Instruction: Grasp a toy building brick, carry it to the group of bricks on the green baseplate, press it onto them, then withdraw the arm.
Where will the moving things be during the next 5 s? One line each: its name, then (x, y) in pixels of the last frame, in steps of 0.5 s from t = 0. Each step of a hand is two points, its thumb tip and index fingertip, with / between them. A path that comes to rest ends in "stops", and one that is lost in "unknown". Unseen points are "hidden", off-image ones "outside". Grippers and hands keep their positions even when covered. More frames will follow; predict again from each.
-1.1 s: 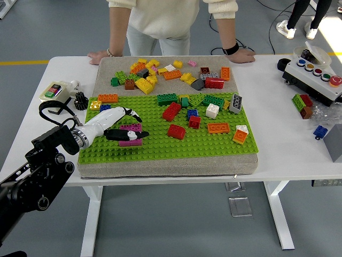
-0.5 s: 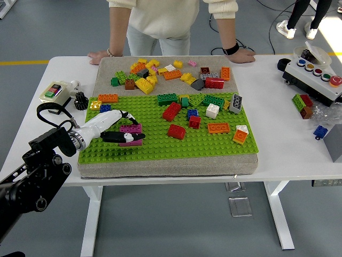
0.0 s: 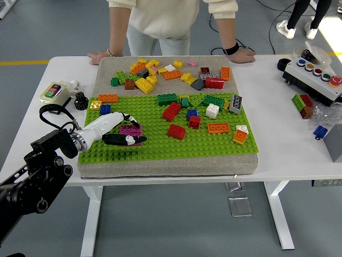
white and black robot hand: (146, 139)/(139, 127) (146, 139)/(139, 127) (145, 140)/(138, 127) (144, 143)/(137, 130) (142, 125)/(136, 112) (112, 81)/(111, 70) (71, 46)/(81, 35) (66, 46)/(78, 35) (68, 58)/(76, 47) (70, 60)/(76, 49) (74, 60)/(79, 48)
human hand on the left: (102, 63)/(90, 63) (102, 63)/(90, 63) (102, 63)/(90, 63) (102, 63)/(90, 63) (100, 60)/(90, 63) (101, 43)/(99, 47) outside outside outside outside outside
human hand on the right: (235, 61)/(254, 60) (235, 61)/(254, 60) (235, 61)/(254, 60) (235, 61)/(254, 60) (238, 58)/(254, 59) (195, 49)/(199, 53) (117, 45)/(125, 49) outside outside outside outside

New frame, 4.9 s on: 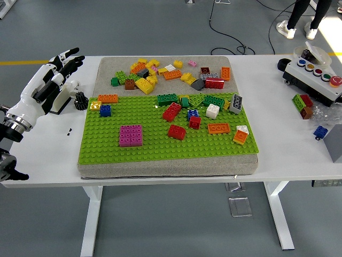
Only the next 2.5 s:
white and black robot hand: (74, 62)/(79, 49) (75, 55)/(79, 42) (78, 54)/(82, 42) (80, 52)/(83, 40) (80, 52)/(84, 40) (84, 55)/(87, 42)

